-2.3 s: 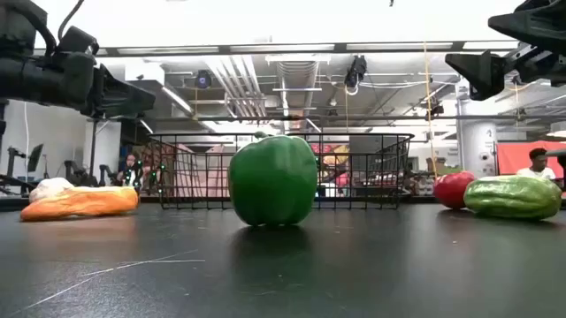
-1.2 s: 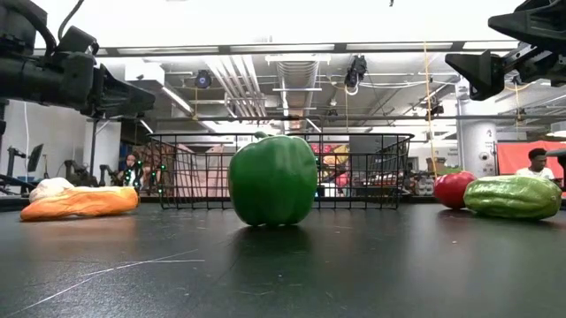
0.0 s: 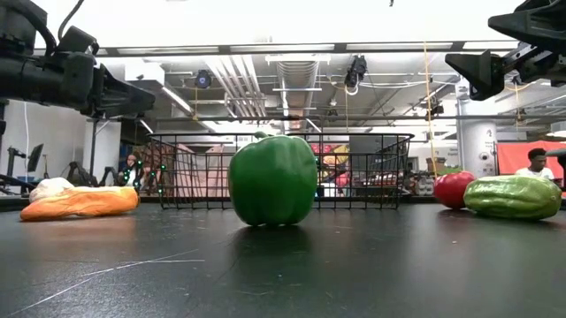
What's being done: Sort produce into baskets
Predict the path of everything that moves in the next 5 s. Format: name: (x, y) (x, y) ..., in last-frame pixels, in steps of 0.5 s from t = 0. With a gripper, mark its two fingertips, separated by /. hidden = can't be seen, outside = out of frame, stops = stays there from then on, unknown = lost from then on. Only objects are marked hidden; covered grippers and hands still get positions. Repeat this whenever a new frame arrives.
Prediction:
left gripper: (156, 96)/(153, 106) (156, 86)/(153, 107) (157, 72)/(153, 110) (149, 61)/(155, 107) (152, 46)/(159, 97) (151, 59)/(140, 96) (121, 119)/(98, 128) (113, 160)/(90, 154) (125, 182)/(101, 173) (125, 201)/(101, 190) (123, 215)/(102, 201)
right gripper: (445, 57)/(488, 21) (445, 58)/(488, 19) (447, 40)/(492, 0) (443, 45)/(478, 1) (438, 42)/(466, 1) (420, 35)/(440, 0) (398, 40)/(409, 0) (395, 40)/(403, 1) (394, 43)/(400, 4) stops

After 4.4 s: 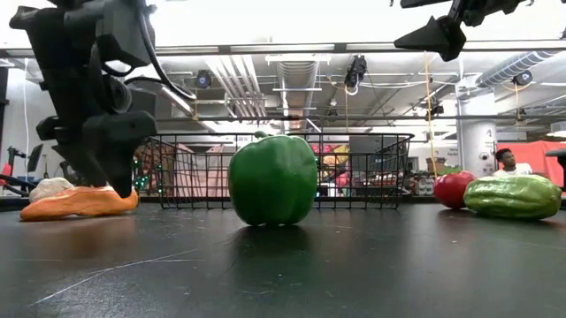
orange carrot: (81, 202) (83, 202) (101, 160) (131, 90) (204, 69) (217, 129) (215, 151) (214, 160) (216, 163) (218, 166) (221, 173)
left gripper: (126, 198)/(101, 188) (123, 212)/(102, 199) (139, 175)/(118, 162) (168, 104)/(145, 93) (228, 74)/(213, 68) (235, 135)/(223, 130) (235, 158)/(224, 152) (233, 166)/(223, 161) (234, 168)/(224, 163) (236, 171)/(226, 166) (237, 177)/(227, 172)

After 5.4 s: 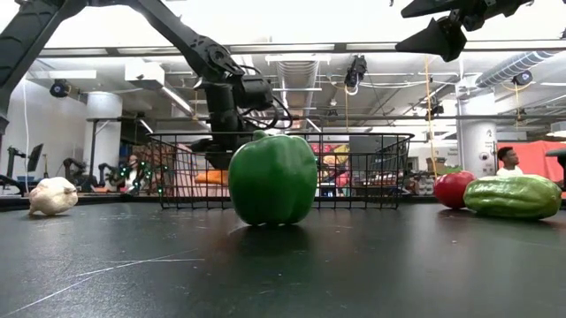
orange carrot: (220, 178) (215, 195) stops
left gripper: (237, 181)/(226, 176) (244, 184)/(225, 185) (246, 141)/(231, 143) (247, 58)/(238, 65) (224, 55)/(217, 66) (202, 52)/(197, 67) (190, 48)/(186, 65) (195, 38)/(191, 56) (198, 28)/(195, 45) stops
right gripper: (395, 48)/(401, 14) (395, 48)/(401, 14) (394, 44)/(399, 10) (391, 54)/(391, 13) (421, 60)/(431, 39) (451, 67)/(471, 65) (473, 90)/(500, 96) (477, 139)/(507, 138) (472, 177)/(507, 173) (470, 194)/(507, 190) (472, 202)/(510, 198)

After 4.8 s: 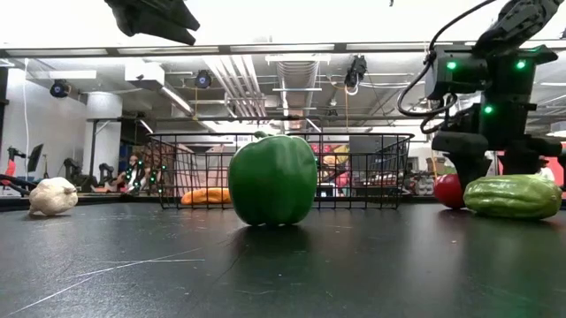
green lime: hidden hidden hidden hidden hidden (376, 87) (348, 129) (344, 159) (341, 173) stops
left gripper: (199, 27)/(195, 44) (199, 27)/(195, 44) (199, 27)/(195, 44) (199, 27)/(194, 44) (200, 26)/(194, 45) (200, 26)/(194, 45) (175, 25)/(173, 46) (171, 25)/(170, 48) stops
right gripper: (471, 203)/(511, 199) (473, 200)/(509, 197) (476, 197)/(506, 194) (450, 171)/(477, 170) (406, 130)/(430, 130) (363, 89)/(383, 90) (338, 134)/(356, 129) (335, 164)/(352, 157) (332, 177)/(349, 171) (334, 181)/(347, 173) (334, 182)/(347, 173)

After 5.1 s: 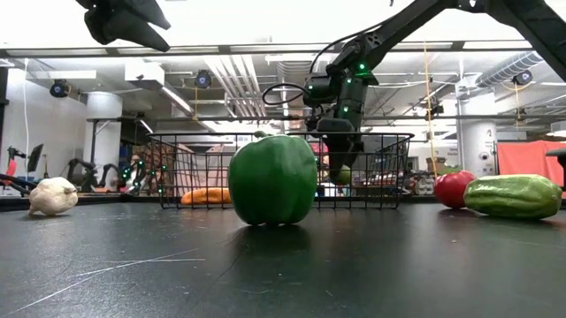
green lime: (341, 176) (343, 194) stops
white garlic bulb: (53, 196) (53, 196) (53, 196) (53, 196) (53, 196) (53, 196) (53, 196) (50, 198) (59, 178) (119, 138) (189, 94)
left gripper: (171, 26)/(169, 50) (171, 27)/(169, 50) (174, 31)/(170, 55) (123, 66)/(132, 86) (46, 128)/(72, 133) (42, 156)/(67, 154) (38, 183)/(62, 174) (43, 200)/(60, 188) (57, 180)/(72, 165) (120, 136)/(127, 125) (194, 88)/(191, 83)
right gripper: (334, 182)/(348, 173) (328, 170)/(340, 175) (334, 88)/(342, 102) (355, 32)/(354, 56) (364, 11)/(360, 42) (364, 13)/(359, 44) stops

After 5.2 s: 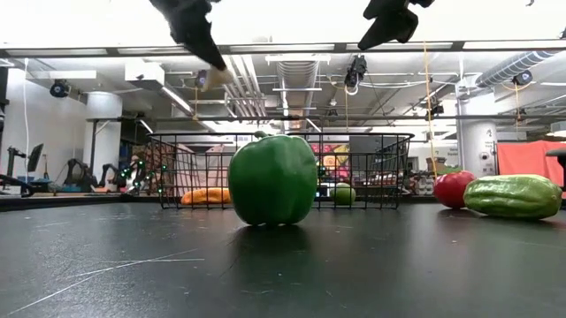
white garlic bulb: (218, 77) (219, 106) (221, 134) (222, 159) (220, 168) (220, 174) (220, 175) hidden hidden hidden hidden
left gripper: (224, 69)/(217, 66) (226, 100)/(220, 97) (229, 131)/(223, 127) (230, 157)/(225, 153) (226, 167)/(223, 161) (224, 172)/(222, 166) (226, 172)/(222, 167) (227, 160)/(223, 158) (226, 92)/(221, 96) (212, 23)/(210, 32) (196, 0)/(198, 4)
right gripper: (363, 15)/(358, 47) (363, 15)/(358, 47) (363, 15)/(358, 47) (363, 15)/(358, 47) (363, 15)/(358, 47) (363, 15)/(358, 47) (363, 14)/(358, 47) (363, 13)/(359, 47) (377, 8)/(374, 50) (423, 4)/(451, 57) (460, 11)/(534, 64)

